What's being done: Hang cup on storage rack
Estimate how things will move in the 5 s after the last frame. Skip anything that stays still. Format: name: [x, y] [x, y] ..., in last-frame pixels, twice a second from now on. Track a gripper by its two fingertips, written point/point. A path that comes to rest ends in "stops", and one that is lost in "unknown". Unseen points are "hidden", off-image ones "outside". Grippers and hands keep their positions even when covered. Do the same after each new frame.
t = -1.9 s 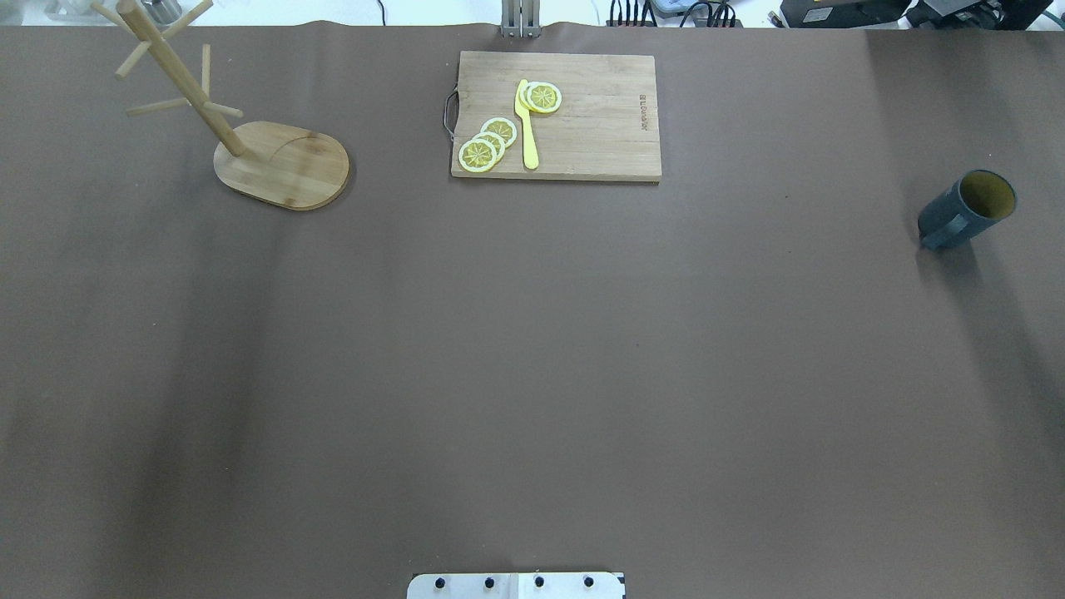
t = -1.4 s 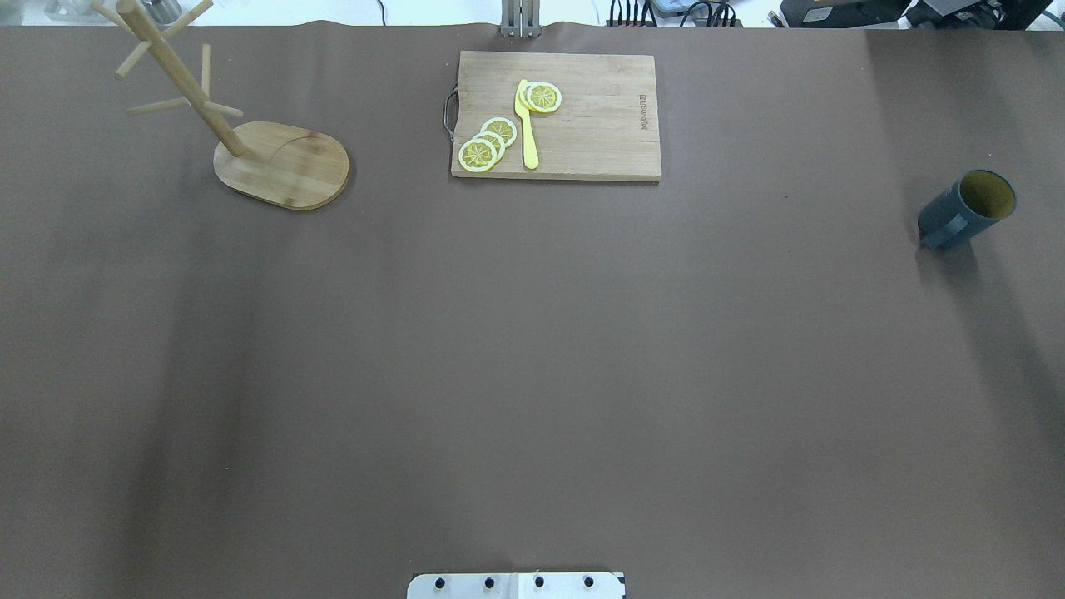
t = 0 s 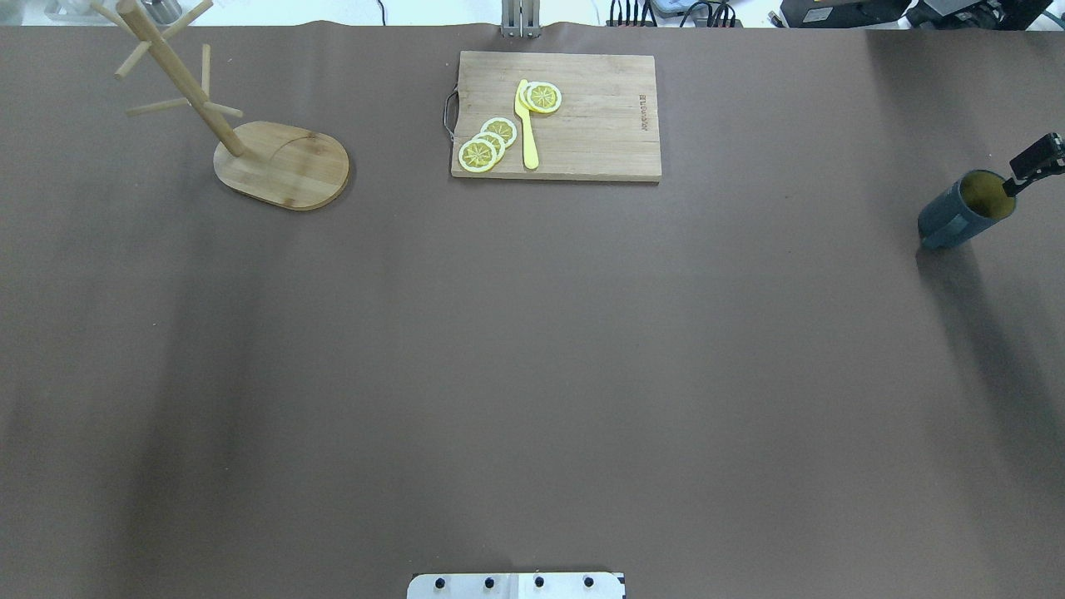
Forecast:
dark blue cup: [965, 210] [965, 210] [961, 208] [887, 216] [748, 235] [612, 254] [541, 276] [496, 294] [493, 304] stops
robot's left gripper: outside outside outside outside outside outside outside outside outside outside/[27, 229] [126, 223]/[173, 230]
robot's right gripper: [1012, 188]/outside [998, 195]/[1046, 195] [1011, 199]/[1020, 199] [972, 176]/[975, 176] [810, 203]/[813, 204] [650, 256]/[652, 257] [569, 278]/[571, 279] [546, 291]/[549, 292] [526, 286]/[558, 298] [568, 236]/[627, 260] [680, 216]/[739, 234]

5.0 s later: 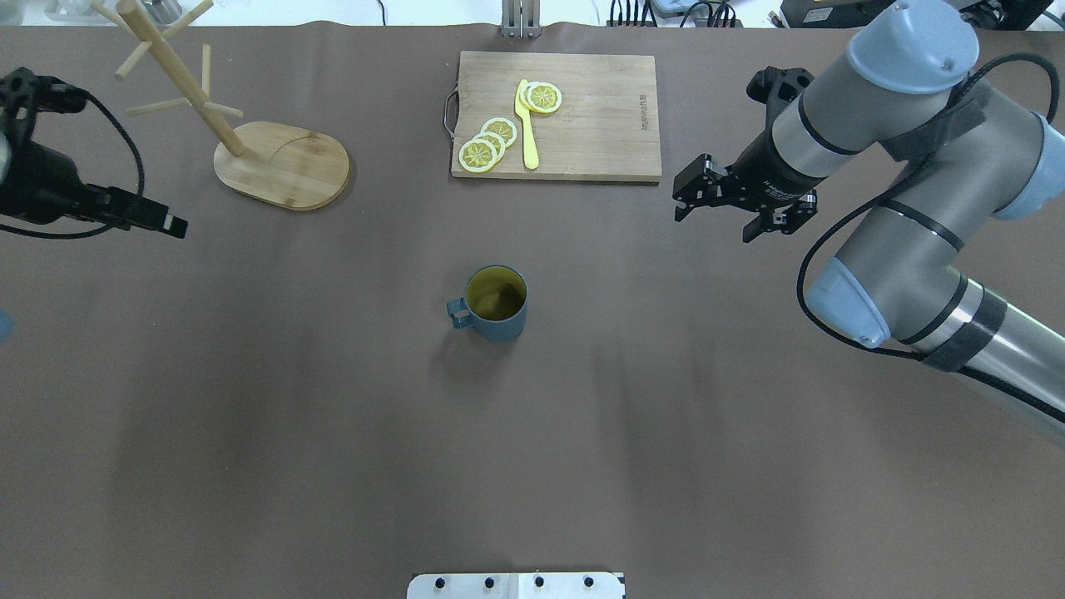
robot's left gripper: [116, 223]/[163, 228] [235, 243]/[281, 263] [319, 251]/[363, 278] [366, 240]/[394, 284] [387, 245]/[406, 293] [414, 255]/[428, 309] [432, 278]/[448, 332] [440, 286]/[458, 339] [454, 291]/[470, 339] [462, 305]/[473, 338] [460, 309]/[471, 339]
robot's right gripper: [674, 217]/[734, 235] [734, 203]/[794, 218] [800, 193]/[859, 205] [837, 190]/[897, 199] [847, 190]/[906, 198] [851, 188]/[911, 196] stops

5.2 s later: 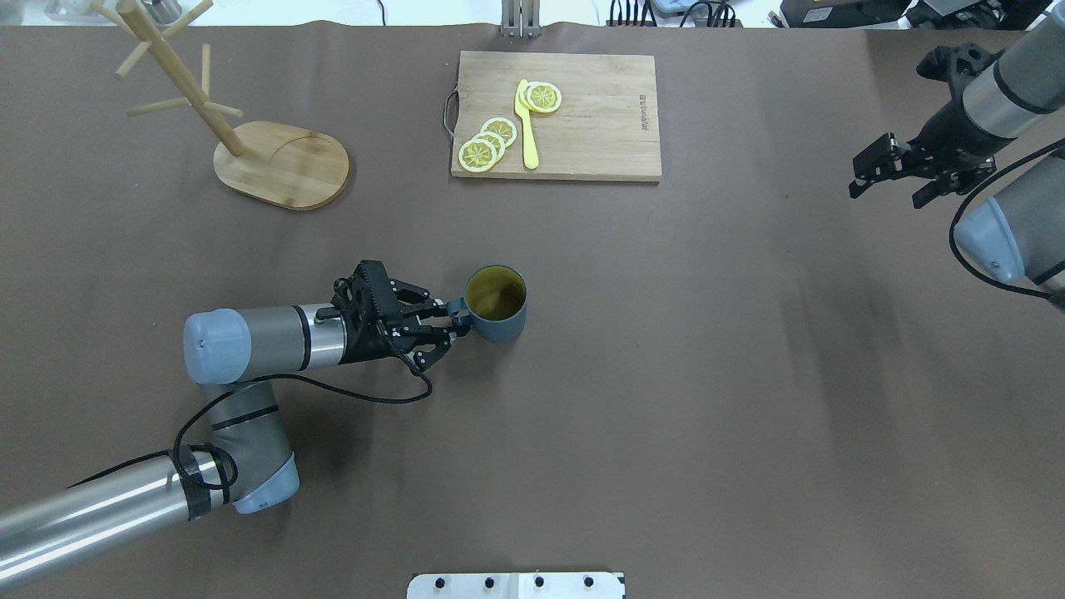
dark blue cup: [493, 303] [490, 279] [458, 210] [413, 146] [371, 99] [329, 53] [297, 16] [271, 3] [248, 2] [234, 12] [224, 28]
robot's left gripper: [461, 309]/[471, 333] [465, 307]/[471, 317] [452, 254]/[459, 257] [422, 193]/[426, 190] [385, 158]/[385, 150] [340, 90]/[335, 77] [316, 43]/[308, 28] [296, 20]/[286, 5] [270, 19]/[261, 3] [251, 31]/[241, 15] [237, 53]/[228, 37]
robot's right gripper: [856, 193]/[916, 201] [858, 193]/[917, 202] [857, 193]/[916, 201] [860, 187]/[920, 195] [866, 183]/[926, 192] [867, 181]/[927, 190] [865, 176]/[925, 185] [863, 173]/[923, 181] stops

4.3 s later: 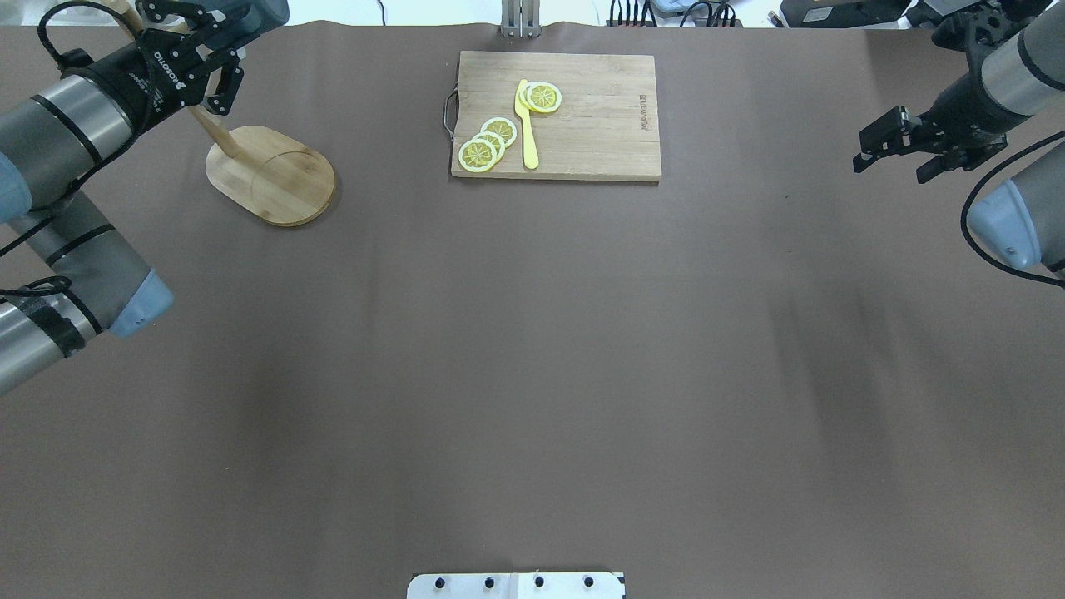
dark blue cup: [238, 5] [229, 21] [219, 37] [216, 46] stops
robot's left gripper: [258, 29]/[248, 13] [242, 39]/[232, 22] [234, 66]/[225, 51] [233, 80]/[225, 64] [234, 81]/[225, 65] [232, 84]/[218, 57] [201, 95]/[162, 22] [88, 98]/[53, 19] [4, 151]/outside outside outside
robot's right gripper: [859, 168]/[919, 177] [859, 169]/[919, 177] [859, 169]/[919, 177] [859, 169]/[919, 178] [859, 170]/[919, 178] [860, 170]/[920, 179] [861, 171]/[920, 179] [862, 172]/[922, 181] [884, 164]/[945, 173] [939, 143]/[1004, 152] [1002, 145]/outside

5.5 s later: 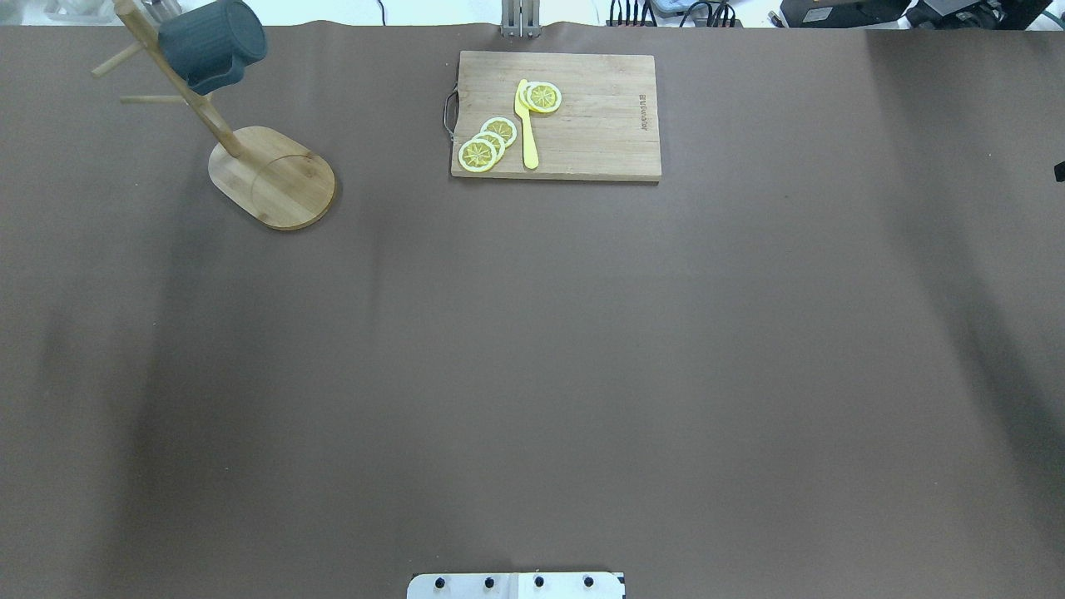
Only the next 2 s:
robot's right gripper: [1061, 173]/outside outside outside stops

